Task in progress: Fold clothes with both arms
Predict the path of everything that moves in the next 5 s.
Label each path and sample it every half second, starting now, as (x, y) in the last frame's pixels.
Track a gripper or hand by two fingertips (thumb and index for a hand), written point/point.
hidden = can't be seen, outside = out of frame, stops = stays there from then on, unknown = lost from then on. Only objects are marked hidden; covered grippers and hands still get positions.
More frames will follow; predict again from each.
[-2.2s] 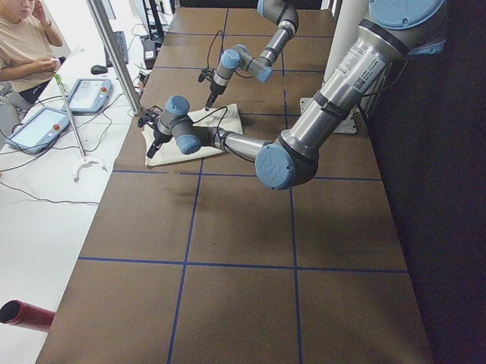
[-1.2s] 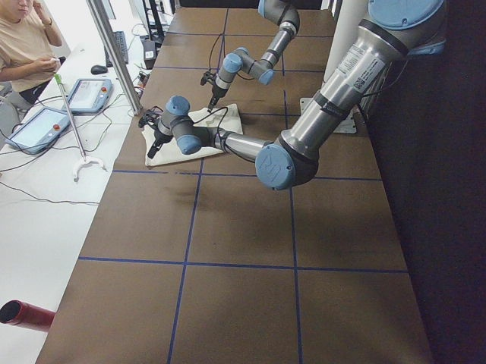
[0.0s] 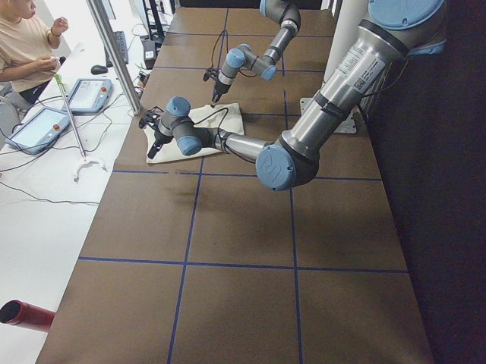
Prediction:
cream cloth garment: (194, 133) (201, 127) (208, 120) (212, 117) stops
hand on the left: (54, 58)/(59, 62) (54, 57)/(60, 60) (55, 55)/(60, 58) (55, 55)/(61, 58) (56, 47)/(62, 52) (57, 33)/(63, 38) (59, 38)/(65, 42) (61, 43)/(66, 47) (64, 47)/(69, 50) (67, 51)/(72, 53) (67, 51)/(73, 54)
hand on the right: (62, 26)/(66, 22) (64, 27)/(69, 25) (66, 29)/(72, 28) (66, 31)/(73, 30) (66, 38)/(72, 38) (64, 50)/(70, 52) (63, 52)/(68, 54) (62, 54)/(66, 55) (64, 52)/(69, 52) (66, 50)/(71, 49) (66, 46)/(71, 45)
robot's left gripper: (151, 158)/(161, 144) (151, 157)/(161, 143) (156, 150)/(165, 137) (179, 140)/(187, 125) (225, 136)/(228, 119) (252, 138)/(251, 124) (257, 138)/(255, 128) (258, 137)/(256, 127) (257, 135)/(256, 128) (257, 131)/(256, 130) (256, 130)/(256, 129)
robot's right gripper: (213, 106)/(213, 106) (229, 97)/(229, 97) (235, 95)/(236, 93) (237, 87)/(239, 81) (241, 78)/(244, 74) (241, 78)/(244, 73) (241, 78)/(244, 73) (241, 78)/(244, 73) (241, 78)/(244, 74) (241, 80)/(246, 77) (246, 89)/(253, 86)

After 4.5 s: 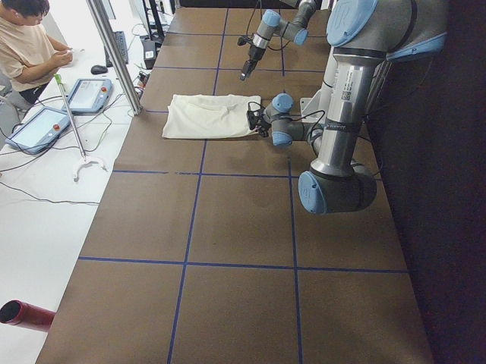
cream cloth garment: (212, 117) (212, 117) (212, 117) (212, 117) (212, 117) (212, 117) (212, 117) (212, 117) (212, 117) (215, 116) (230, 114)
hand on the right: (66, 50)/(71, 49) (66, 46)/(71, 45) (65, 41)/(70, 41) (65, 39)/(69, 39) (64, 37)/(68, 38) (67, 40)/(72, 40) (71, 43)/(77, 43) (68, 35)/(73, 32) (64, 27)/(69, 21) (59, 20)/(62, 11) (46, 16)/(48, 8)
robot's left gripper: (257, 131)/(256, 130) (256, 130)/(256, 129) (255, 129)/(255, 129) (255, 129)/(255, 129) (255, 129)/(255, 129) (255, 129)/(255, 129) (255, 129)/(255, 129) (255, 129)/(255, 129) (255, 129)/(255, 128) (256, 125)/(256, 125) (267, 98)/(267, 97)
robot's right gripper: (242, 80)/(247, 77) (246, 89)/(253, 86) (246, 96)/(255, 93) (246, 101)/(255, 98) (247, 102)/(256, 99) (246, 103)/(255, 100) (245, 105)/(253, 102) (245, 106)/(252, 104) (247, 105)/(248, 104) (247, 102)/(248, 102) (256, 85)/(257, 85)

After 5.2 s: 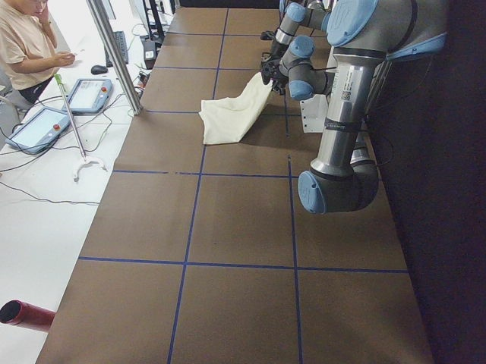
cream cloth garment: (235, 113) (233, 116) (230, 118) (228, 121) stops
hand on the right: (41, 14)/(42, 6) (41, 14)/(42, 6) (41, 14)/(41, 7) (41, 14)/(41, 7) (41, 14)/(41, 7) (41, 14)/(42, 7) (41, 14)/(41, 7) (50, 22)/(52, 16) (63, 32)/(68, 28) (76, 42)/(83, 41) (80, 45)/(88, 45)
robot's left gripper: (271, 91)/(271, 90) (267, 93)/(267, 92) (239, 101)/(239, 101) (220, 110)/(220, 110) (211, 123)/(211, 122) (212, 126)/(212, 122) (221, 126)/(224, 112) (223, 129)/(230, 114) (222, 132)/(233, 119) (228, 132)/(240, 120) (232, 129)/(238, 122)
robot's right gripper: (264, 78)/(264, 78) (259, 80)/(260, 80) (238, 82)/(239, 82) (221, 95)/(221, 94) (216, 97)/(217, 97) (213, 100)/(218, 96) (213, 96)/(220, 89) (212, 90)/(219, 84) stops

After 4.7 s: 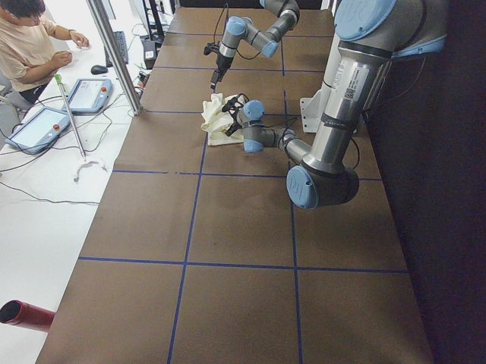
hand on the left: (67, 52)/(72, 55) (67, 52)/(72, 55) (67, 51)/(72, 54) (63, 47)/(69, 50) stops
hand on the right: (80, 45)/(88, 45) (80, 46)/(88, 45) (80, 46)/(87, 45) (69, 40)/(75, 37) (61, 35)/(65, 30) (61, 36)/(66, 31) (62, 37)/(67, 33) (63, 38)/(68, 34) stops
robot's left gripper: (229, 132)/(240, 121) (233, 126)/(236, 123) (243, 129)/(244, 128) (244, 135)/(255, 123) (245, 135)/(256, 123) (250, 131)/(251, 130) (250, 131)/(251, 130) (234, 134)/(245, 120) (238, 119)/(243, 101) (245, 121)/(246, 102) (246, 132)/(247, 114)

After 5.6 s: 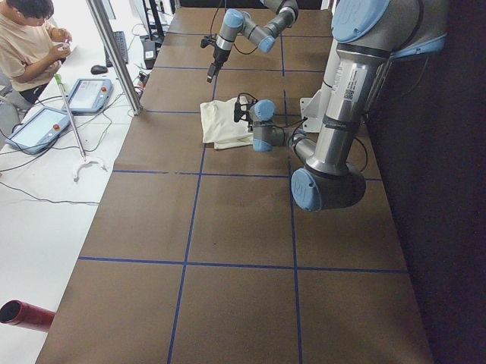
robot's left gripper: (248, 126)/(249, 109) (231, 120)/(234, 101) (218, 128)/(223, 109) (217, 129)/(222, 110) (217, 129)/(223, 110) (211, 134)/(216, 115) (187, 146)/(197, 130) (150, 168)/(169, 156) (142, 215)/(163, 195) (167, 255)/(183, 229) (182, 268)/(195, 240)
robot's right gripper: (209, 83)/(215, 76) (210, 85)/(216, 78) (212, 101)/(217, 92) (214, 109)/(217, 98) (209, 107)/(212, 96) (197, 89)/(200, 79) (192, 55)/(193, 46) (197, 17)/(195, 8) (221, 2)/outside (240, 0)/outside (243, 5)/outside

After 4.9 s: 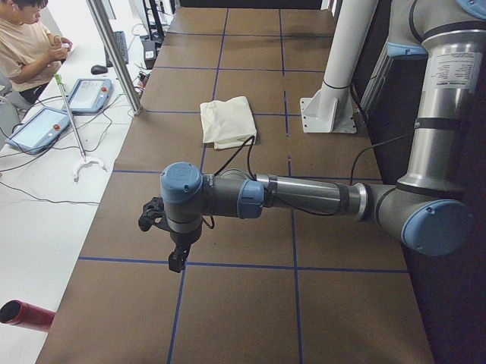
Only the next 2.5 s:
hand on the right: (65, 44)/(71, 45) (65, 45)/(71, 46) (70, 42)/(77, 42) (78, 37)/(85, 35) (85, 33)/(93, 28) (85, 32)/(93, 24)

